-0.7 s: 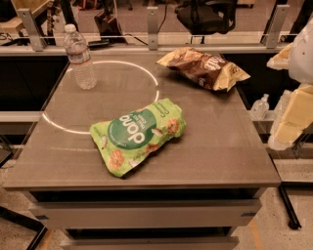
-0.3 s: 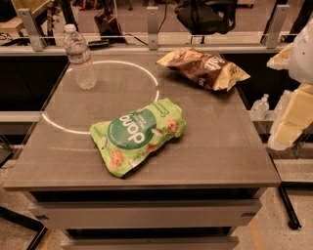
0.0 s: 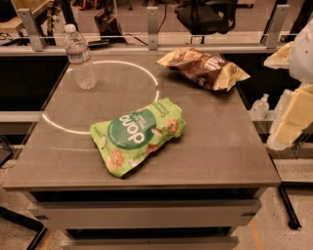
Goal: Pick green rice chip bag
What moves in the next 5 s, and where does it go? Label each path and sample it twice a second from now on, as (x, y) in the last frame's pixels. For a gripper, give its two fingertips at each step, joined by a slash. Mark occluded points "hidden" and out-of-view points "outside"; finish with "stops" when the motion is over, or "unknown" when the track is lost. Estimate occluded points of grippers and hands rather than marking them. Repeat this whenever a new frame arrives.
robot gripper: (265, 63)/(273, 146) (247, 66)/(264, 156) (222, 66)/(241, 160) (192, 64)/(211, 161) (168, 67)/(187, 159) (152, 70)/(174, 156) (148, 71)/(173, 151) (143, 72)/(172, 146) (140, 76)/(171, 144) (138, 83)/(171, 145) (136, 93)/(168, 147)

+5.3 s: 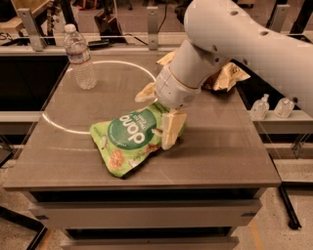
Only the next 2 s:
green rice chip bag: (137, 135) (136, 135) (134, 133) (133, 116) (131, 99)
robot gripper: (136, 100)/(165, 147) (138, 110)/(159, 143) (140, 112)/(154, 138) (142, 96)/(150, 124) (143, 81)/(146, 110)

